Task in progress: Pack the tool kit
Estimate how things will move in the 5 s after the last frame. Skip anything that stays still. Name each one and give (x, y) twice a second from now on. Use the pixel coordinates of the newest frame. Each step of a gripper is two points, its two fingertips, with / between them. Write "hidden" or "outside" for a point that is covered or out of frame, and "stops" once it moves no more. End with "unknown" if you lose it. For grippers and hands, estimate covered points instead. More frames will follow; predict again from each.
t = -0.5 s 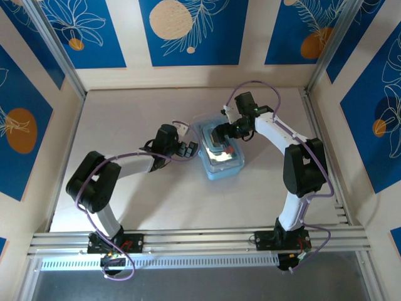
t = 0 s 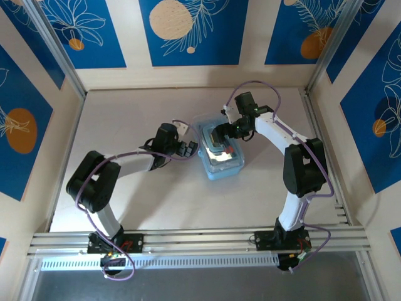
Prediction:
robot's left gripper: (176, 134)/(194, 143) (171, 138)/(186, 136) (189, 149)/(199, 147) (192, 151)/(201, 149) (188, 151)/(198, 149) (186, 152)/(196, 150) (192, 147)/(196, 147) (192, 148)/(195, 148) (189, 149)/(193, 148) (192, 146)/(198, 145) (195, 146)/(200, 145)

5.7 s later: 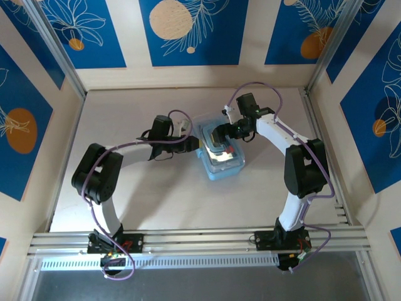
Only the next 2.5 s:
robot's left gripper: (197, 147)/(202, 146) (197, 148)/(202, 147) (198, 148)/(203, 147) (158, 119)/(176, 120) (118, 149)/(140, 149) (114, 147)/(136, 146)
robot's right gripper: (215, 140)/(231, 136) (215, 140)/(230, 136) (215, 138)/(231, 135) (244, 121)/(263, 121) (257, 145)/(277, 146) (253, 141)/(273, 140)

